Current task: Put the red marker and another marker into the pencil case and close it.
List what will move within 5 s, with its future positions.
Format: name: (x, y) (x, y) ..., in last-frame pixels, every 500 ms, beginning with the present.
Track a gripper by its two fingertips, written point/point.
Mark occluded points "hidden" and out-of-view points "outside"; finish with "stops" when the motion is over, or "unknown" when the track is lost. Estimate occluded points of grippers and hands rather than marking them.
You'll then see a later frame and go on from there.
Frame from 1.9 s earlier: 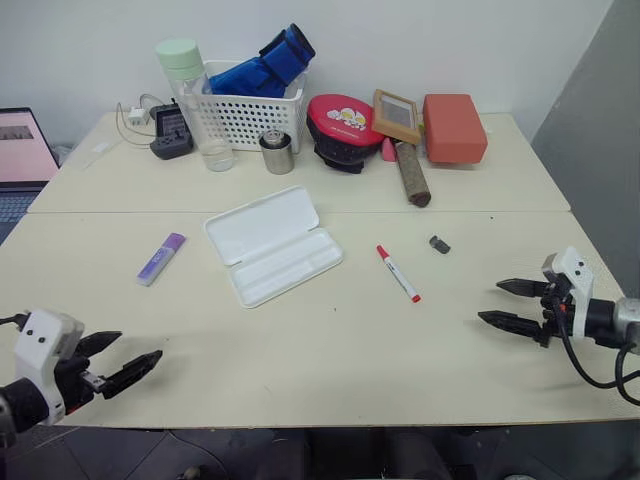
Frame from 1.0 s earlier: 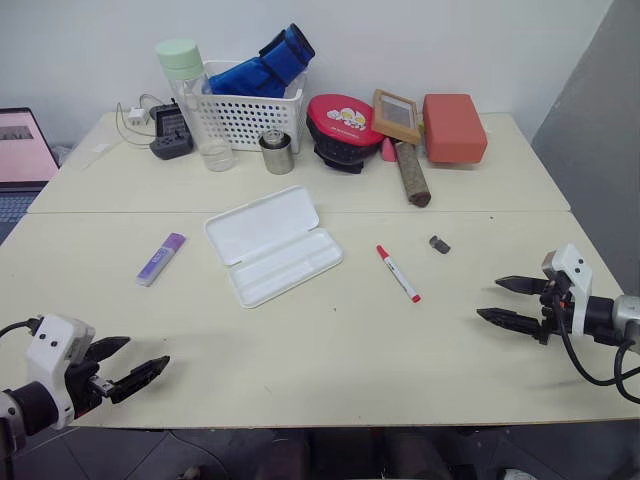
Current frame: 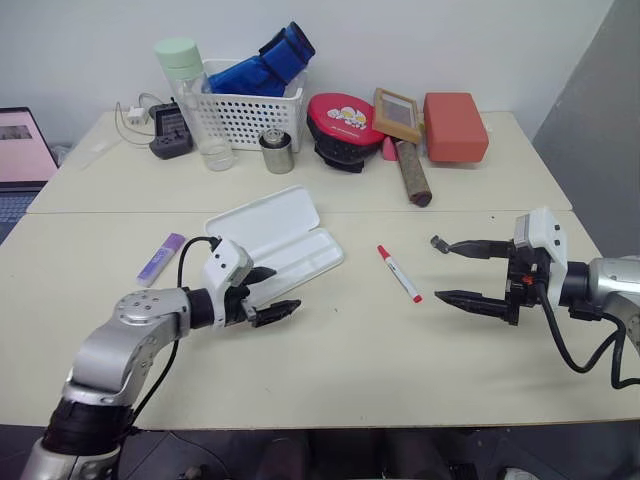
white plastic pencil case: (274, 246) (274, 246) (280, 251) (295, 268) (306, 283) (314, 294) stops
left gripper: (277, 271)/(301, 302) (297, 275)/(317, 304) (302, 284)/(313, 299) (310, 307)/(316, 317) (315, 326)/(320, 334) (320, 340)/(323, 348) (323, 335)/(328, 366) (317, 280)/(334, 320) (314, 235)/(340, 280) (315, 232)/(342, 277) (302, 242)/(327, 289)
right gripper: (447, 248)/(434, 293) (439, 245)/(425, 296) (434, 244)/(421, 297) (435, 246)/(423, 299) (436, 250)/(424, 301) (436, 253)/(424, 304) (434, 254)/(421, 302) (421, 254)/(399, 289) (407, 261)/(382, 285) (406, 272)/(393, 286) (411, 269)/(404, 278)

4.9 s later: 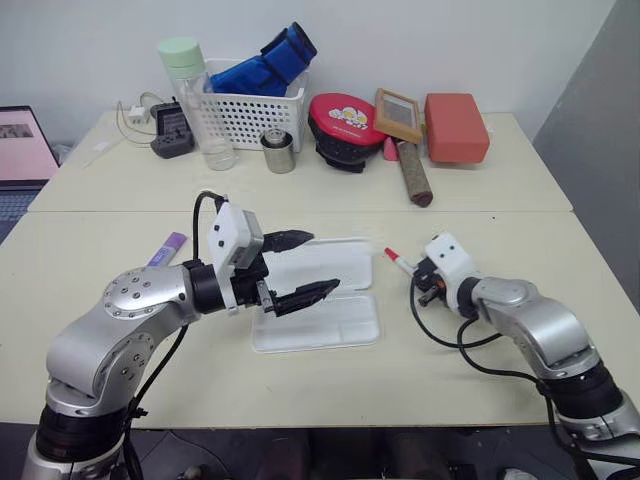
red and white marker: (414, 273) (360, 270) (324, 290) (315, 303) stops
purple highlighter: (161, 259) (155, 260) (152, 261) (152, 261) (152, 261) (152, 261) (152, 261) (156, 265) (205, 280) (261, 308) (290, 330)
left gripper: (314, 235)/(340, 281) (256, 272)/(277, 322) (230, 287)/(251, 339) (227, 286)/(250, 337) (172, 259)/(208, 291) (125, 244)/(171, 254) (139, 260)/(178, 267) (149, 264)/(174, 269) (199, 278)/(214, 289) (257, 302)/(266, 320) (287, 319)/(292, 341)
right gripper: (421, 270)/(413, 278) (371, 266)/(367, 278) (335, 284)/(335, 296) (322, 292)/(324, 316) (319, 258)/(318, 299) (319, 224)/(310, 275) (319, 217)/(307, 268) (320, 215)/(307, 266) (342, 232)/(336, 286) (363, 246)/(360, 302) (373, 255)/(367, 311)

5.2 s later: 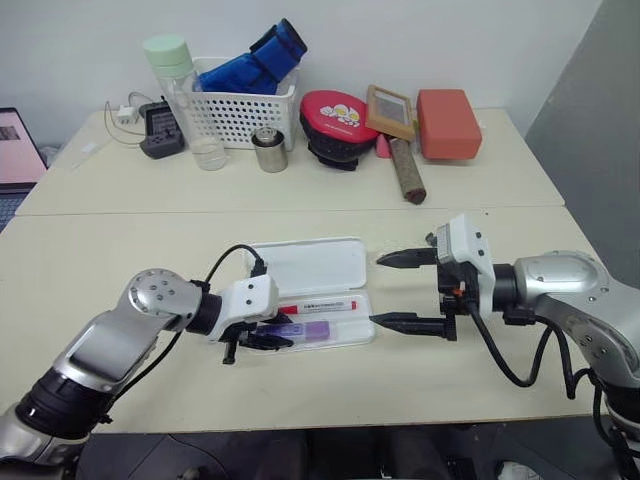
small dark eraser: (435, 242) (435, 242) (435, 242) (435, 242) (435, 242) (435, 242) (435, 242) (395, 256) (373, 289) (360, 309) (347, 329)
left gripper: (291, 321)/(294, 343) (294, 321)/(297, 342) (301, 318)/(304, 350) (312, 314)/(313, 364) (355, 213)/(381, 258) (349, 205)/(378, 246) (354, 207)/(384, 248) (321, 248)/(340, 293) (300, 265)/(316, 312) (283, 273)/(299, 322) (266, 281)/(282, 331)
right gripper: (376, 261)/(369, 317) (377, 259)/(367, 315) (378, 259)/(369, 315) (379, 260)/(370, 315) (435, 214)/(407, 240) (443, 226)/(421, 245) (437, 236)/(428, 243) (390, 252)/(388, 261) (369, 274)/(367, 295) (355, 281)/(354, 315) (341, 287)/(340, 335)

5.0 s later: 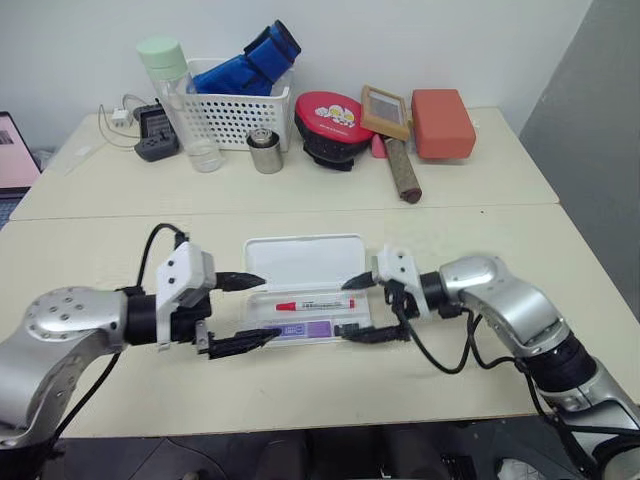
white plastic pencil case: (308, 290) (308, 290) (308, 290) (308, 291) (307, 293) (306, 300) (305, 312) (306, 318) stops
left gripper: (266, 281)/(282, 331) (229, 275)/(252, 321) (219, 273)/(245, 318) (216, 271)/(244, 314) (219, 268)/(246, 312) (223, 265)/(249, 312) (228, 262)/(251, 312) (231, 262)/(250, 313) (235, 261)/(252, 313) (222, 247)/(246, 290) (199, 228)/(232, 258)
right gripper: (341, 287)/(340, 335) (331, 217)/(327, 251) (330, 199)/(325, 211) (330, 221)/(329, 225) (324, 233)/(323, 237) (316, 248)/(315, 252) (315, 276)/(314, 280) (315, 300)/(316, 305) (317, 307)/(318, 312) (336, 280)/(335, 288) (364, 240)/(360, 253)

